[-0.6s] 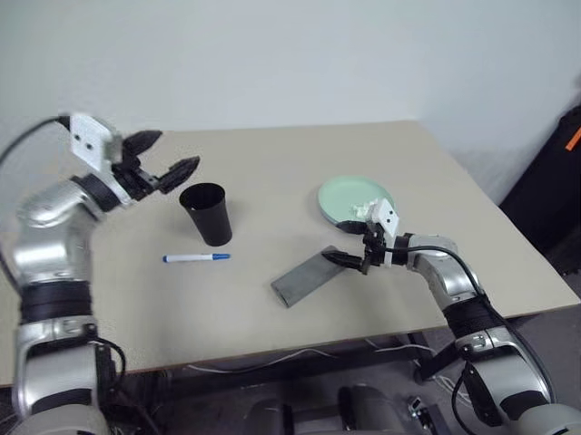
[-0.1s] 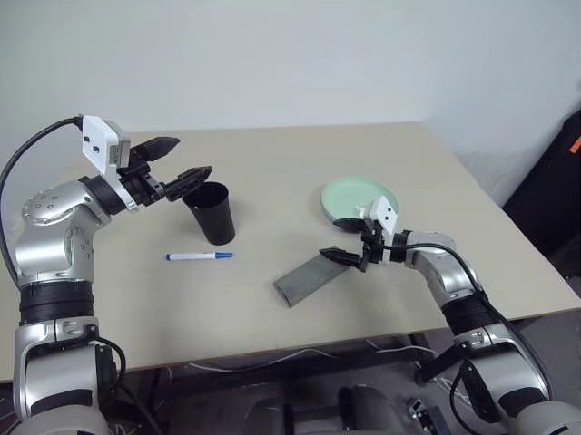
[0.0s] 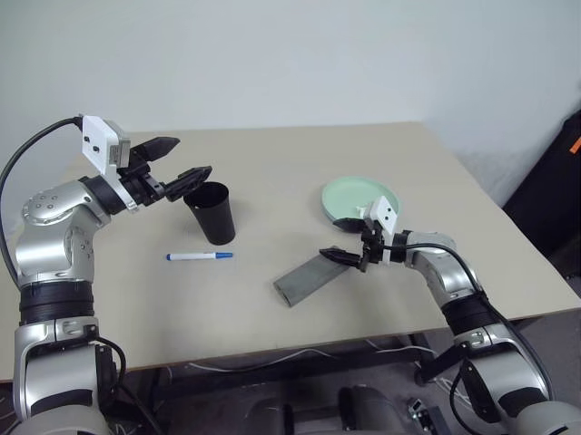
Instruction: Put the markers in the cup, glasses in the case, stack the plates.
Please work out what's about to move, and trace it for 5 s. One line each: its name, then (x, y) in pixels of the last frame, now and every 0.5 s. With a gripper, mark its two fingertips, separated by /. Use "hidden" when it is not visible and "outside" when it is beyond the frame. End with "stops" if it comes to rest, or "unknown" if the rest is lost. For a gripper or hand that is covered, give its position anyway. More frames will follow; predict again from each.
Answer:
left gripper: (180, 140)/(212, 168) (188, 160)/(212, 190) (196, 180)/(213, 213) (205, 205)/(216, 240) (201, 220)/(208, 256) (197, 234)/(199, 270) (193, 234)/(196, 269) (189, 234)/(193, 268) (194, 239)/(198, 272) (199, 243)/(204, 275) (202, 254)/(204, 287)

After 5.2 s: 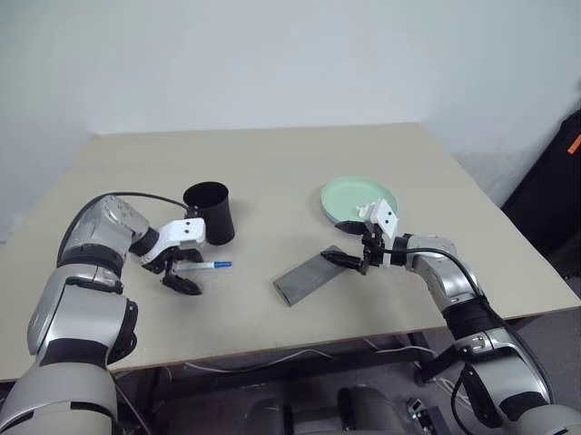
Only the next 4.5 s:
white marker with blue cap: (198, 266) (199, 269) (197, 278) (220, 264) (233, 192) (215, 153) (204, 177) (215, 208) (217, 214) (217, 214)
left gripper: (203, 261)/(202, 294) (202, 262)/(199, 294) (202, 273)/(201, 287) (223, 259)/(224, 266) (234, 188)/(239, 194) (214, 149)/(221, 153) (194, 152)/(207, 156) (192, 154)/(216, 161) (208, 190)/(227, 199) (199, 246)/(218, 255)
right gripper: (334, 226)/(320, 253) (330, 226)/(316, 253) (331, 224)/(317, 252) (331, 224)/(317, 252) (332, 226)/(319, 254) (332, 227)/(319, 255) (331, 226)/(318, 255) (330, 227)/(317, 256) (345, 221)/(330, 247) (393, 219)/(375, 240)

